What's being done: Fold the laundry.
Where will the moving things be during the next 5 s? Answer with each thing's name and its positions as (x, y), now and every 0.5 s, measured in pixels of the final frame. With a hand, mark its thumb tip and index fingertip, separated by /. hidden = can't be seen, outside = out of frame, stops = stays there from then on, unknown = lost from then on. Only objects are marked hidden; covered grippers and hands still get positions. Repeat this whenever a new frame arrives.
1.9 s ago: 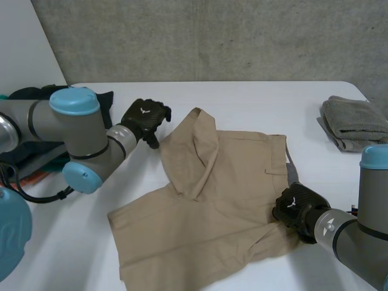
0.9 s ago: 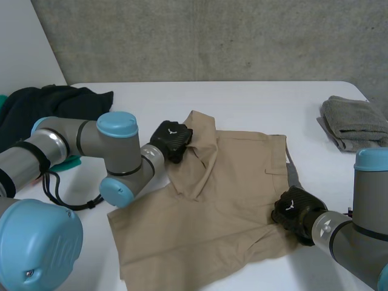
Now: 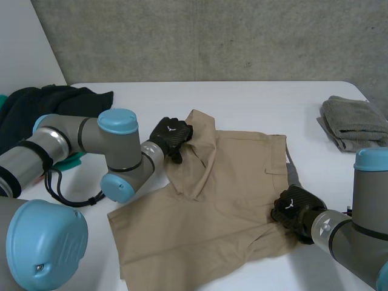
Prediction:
tan shorts: (208, 207) (207, 205) (207, 203) (206, 201) (208, 201) (209, 200) (229, 199) (233, 188) (233, 176) (233, 174) (236, 161)
left robot hand: (179, 162)/(190, 138) (157, 167)/(168, 143) (135, 172)/(146, 149) (120, 185)/(131, 161) (133, 228)/(145, 205) (146, 270)/(158, 248) (161, 210)/(172, 188) (168, 180)/(182, 144) (173, 165)/(190, 110) (173, 162)/(186, 124) (168, 130)/(175, 107)
right robot hand: (287, 229)/(273, 215) (288, 225)/(273, 211) (289, 220)/(274, 207) (292, 218)/(277, 204) (303, 222)/(287, 208) (313, 227)/(298, 212) (328, 208)/(312, 190) (322, 202)/(303, 170) (312, 201)/(287, 152) (301, 170)/(289, 149) (304, 139)/(295, 118)

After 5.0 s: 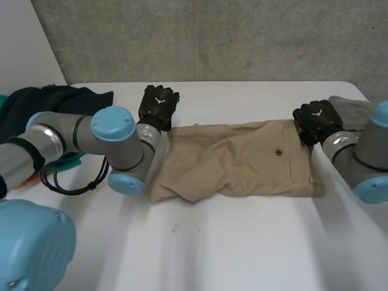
tan shorts: (236, 161) (236, 162) (237, 162) (233, 169) (228, 176) (225, 180) (223, 179) (222, 179) (243, 137) (318, 106) (358, 109)
left robot hand: (168, 130)/(175, 107) (176, 133)/(191, 77) (189, 161)/(204, 103) (200, 170)/(213, 114) (212, 179)/(223, 125) (220, 179)/(233, 125) (223, 166)/(244, 108) (227, 154)/(256, 91) (225, 137)/(255, 71) (221, 136)/(251, 69) (224, 142)/(253, 75)
right robot hand: (304, 139)/(295, 118) (332, 159)/(312, 112) (318, 184)/(312, 170) (300, 185)/(287, 157) (282, 185)/(262, 145) (268, 188)/(243, 141) (261, 196)/(235, 151) (253, 204)/(226, 161) (266, 143)/(250, 107) (338, 105)/(330, 79) outside

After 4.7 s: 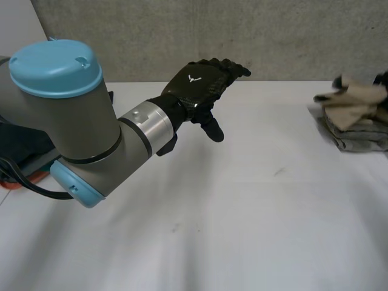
tan shorts: (358, 104) (359, 113) stops
black shorts: (52, 127) (52, 127) (52, 127) (52, 127) (76, 113) (148, 141) (220, 169) (221, 166) (221, 144) (232, 93) (220, 90)
left robot hand: (221, 140)/(250, 74) (226, 143)/(256, 76) (180, 68)/(189, 13) (52, 116)/(52, 84) (94, 73)/(99, 53) (108, 119)/(120, 89) (122, 166)/(140, 126) (129, 176)/(144, 151) (129, 139)/(141, 120) (121, 42)/(130, 34) (128, 59)/(137, 43)
right robot hand: (379, 109)/(371, 87) outside (350, 59)/(355, 6) (276, 207)/(236, 157) (289, 196)/(254, 143) (286, 219)/(260, 162) (283, 242)/(267, 182) (260, 222)/(245, 183) (277, 158)/(265, 133) (311, 54)/(301, 38) (292, 54)/(282, 36)

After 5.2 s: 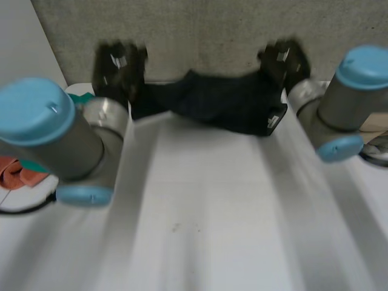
black shorts: (209, 102) (218, 179) (226, 175) (225, 65) (216, 133) (217, 138) (216, 134) (215, 138) (215, 166) (213, 153) (213, 154)
left robot hand: (135, 97)/(144, 72) (116, 242)/(136, 215) (144, 195)/(160, 175) (119, 33)/(129, 28) (147, 167)/(156, 142) (143, 157)/(150, 134) (139, 139)/(147, 117) (132, 159)/(142, 134) (129, 182)/(141, 156) (162, 113)/(168, 90) (159, 133)/(171, 94)
right robot hand: (271, 82)/(260, 61) (294, 213)/(276, 193) (314, 178)/(297, 164) (322, 28)/(311, 24) (277, 155)/(264, 134) (280, 187)/(269, 163) (274, 188)/(262, 164) (289, 171)/(275, 150) (322, 163)/(307, 143) (300, 129)/(287, 101) (294, 162)/(283, 139)

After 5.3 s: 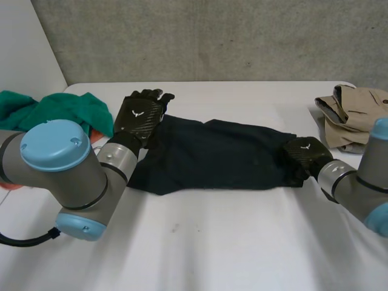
black shorts: (212, 155) (246, 170) (224, 176) (224, 176) (224, 177) (223, 178) (222, 167) (255, 75) (328, 75) (365, 100) (364, 104)
left robot hand: (156, 145)/(173, 96) (158, 147)/(167, 83) (165, 126)/(173, 59) (207, 177)/(215, 124) (214, 174)/(238, 110) (221, 170)/(260, 96) (217, 166)/(252, 92) (213, 154)/(244, 77) (212, 153)/(244, 78) (216, 157)/(249, 81) (227, 129)/(267, 32)
right robot hand: (291, 182)/(281, 161) (306, 135)/(293, 118) (227, 185)/(195, 123) (264, 170)/(244, 122) (263, 192)/(241, 139) (263, 215)/(238, 156) (254, 193)/(230, 141) (287, 93)/(274, 60) (353, 87)/(350, 60) outside outside

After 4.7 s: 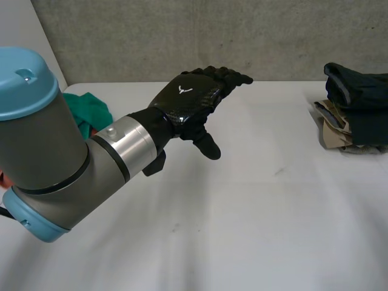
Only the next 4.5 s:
green towel: (50, 129) (50, 129) (53, 126) (103, 129) (248, 172) (245, 168) (228, 132) (217, 112) (231, 151) (233, 160)
left robot hand: (218, 158)/(252, 81) (170, 129)/(200, 49) (60, 123)/(69, 82) (108, 116)/(116, 89) (217, 174)/(232, 133) (165, 152)/(174, 110) (152, 103)/(158, 72) (144, 81)/(149, 58) (160, 165)/(166, 142) (163, 182)/(168, 157)
right robot hand: outside outside (285, 204)/(249, 149) (291, 203)/(261, 151) (309, 186)/(293, 135) (316, 165)/(292, 110) (311, 103)/(293, 66) (314, 77)/(296, 53) (342, 197)/(309, 159) (273, 167)/(238, 130)

